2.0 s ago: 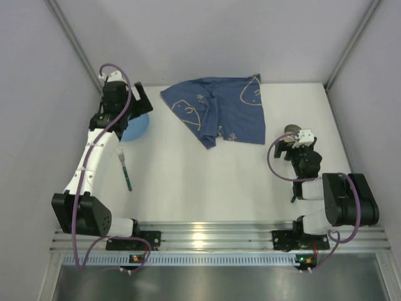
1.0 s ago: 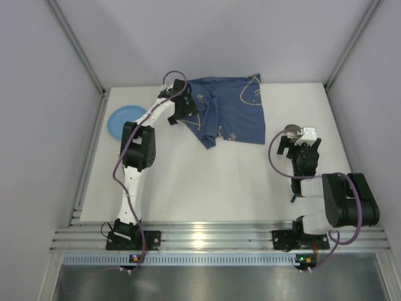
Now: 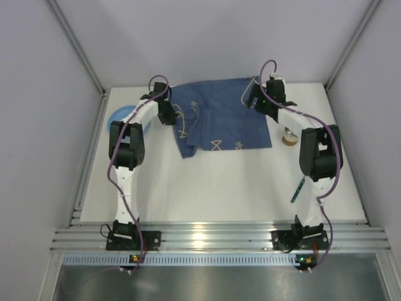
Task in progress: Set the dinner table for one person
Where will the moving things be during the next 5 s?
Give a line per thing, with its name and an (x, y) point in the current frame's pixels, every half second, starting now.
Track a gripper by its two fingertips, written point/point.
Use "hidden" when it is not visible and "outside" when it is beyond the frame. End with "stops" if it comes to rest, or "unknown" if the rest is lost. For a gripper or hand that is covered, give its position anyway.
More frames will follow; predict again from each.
blue cloth placemat: (220, 115) (220, 116) (219, 125) (216, 144) (213, 158) stops
metal cup: (292, 134) (292, 134) (292, 134) (292, 134) (292, 134) (292, 134) (292, 134) (286, 127) (279, 121) (256, 123) (256, 122)
robot's left gripper: (176, 125)/(176, 125) (177, 126)/(177, 126) (177, 129)/(177, 129) (164, 146)/(164, 146) (149, 159)/(160, 157) (146, 145)/(161, 143) (145, 142)/(159, 139) (144, 137)/(158, 135) (112, 134)/(126, 128) (115, 137)/(128, 130) (118, 138)/(129, 130)
robot's right gripper: (247, 103)/(265, 110) (258, 118)/(276, 124) (254, 126)/(254, 126) (264, 149)/(264, 149) (262, 160)/(280, 162) (279, 124)/(302, 128) (299, 133)/(319, 140) (300, 139)/(302, 140) (281, 123)/(283, 123) (261, 123)/(265, 124) (256, 121)/(272, 123)

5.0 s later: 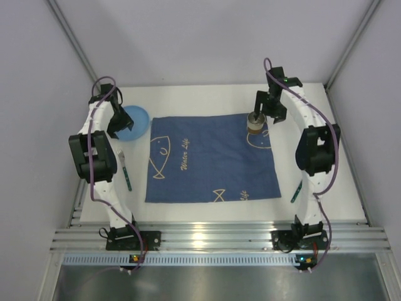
light blue plate: (128, 123) (128, 123) (132, 119) (134, 115) (173, 104) (201, 137) (212, 156) stops
robot's left gripper: (118, 138)/(129, 130) (113, 142)/(123, 134) (118, 131)/(118, 131) (118, 126)/(118, 126) (155, 112)/(155, 112) (195, 147)/(195, 147) (181, 151)/(191, 150) (121, 168)/(129, 162) (118, 175)/(125, 171) (120, 170)/(126, 166) (124, 173)/(130, 169)
robot's right gripper: (256, 120)/(273, 122) (270, 124)/(289, 127) (275, 134)/(294, 137) (276, 130)/(296, 134) (276, 123)/(298, 128) (278, 137)/(300, 142) (277, 138)/(299, 143) (276, 143)/(298, 148) stops

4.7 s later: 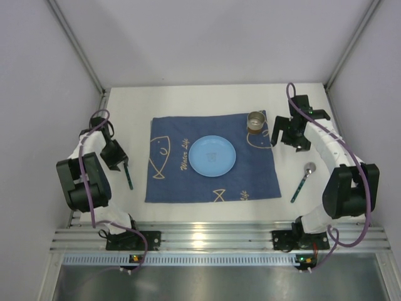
green-handled fork: (126, 168) (125, 166) (151, 151) (172, 151) (174, 157) stops
green-handled spoon: (303, 182) (303, 182) (303, 182) (303, 182) (303, 182) (303, 182) (304, 183) (299, 152) (274, 144) (244, 154) (242, 161)
robot's left gripper: (120, 170)/(127, 165) (127, 171)/(127, 171) (147, 139)/(148, 138) (173, 159)/(174, 159) (164, 162)/(184, 160) (164, 156)/(184, 153) (163, 160)/(183, 156) (165, 154)/(184, 151) (160, 155)/(181, 152) (156, 155)/(177, 152) (153, 158)/(174, 155)
robot's right gripper: (275, 145)/(296, 150) (275, 145)/(297, 150) (276, 141)/(298, 146) (280, 147)/(303, 152) (300, 165)/(321, 177) (297, 181)/(309, 192) (300, 186)/(305, 189) (305, 180)/(306, 180) (258, 140)/(259, 140) (245, 157)/(245, 157) (241, 164)/(249, 163)

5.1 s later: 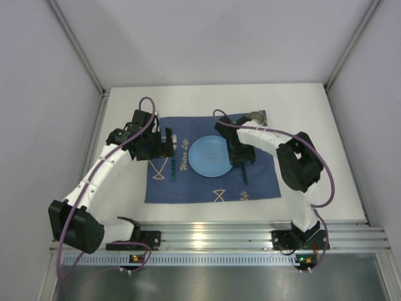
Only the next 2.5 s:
robot's left gripper: (153, 158)/(174, 155) (136, 144)/(158, 140) (126, 158)/(148, 155) (130, 155)/(148, 153) (133, 148)/(152, 147) (133, 148)/(152, 147)
robot's right gripper: (239, 165)/(251, 163) (240, 140)/(263, 140) (249, 138)/(272, 140) (257, 142)/(282, 144) (268, 151)/(291, 151) (282, 145)/(304, 147)

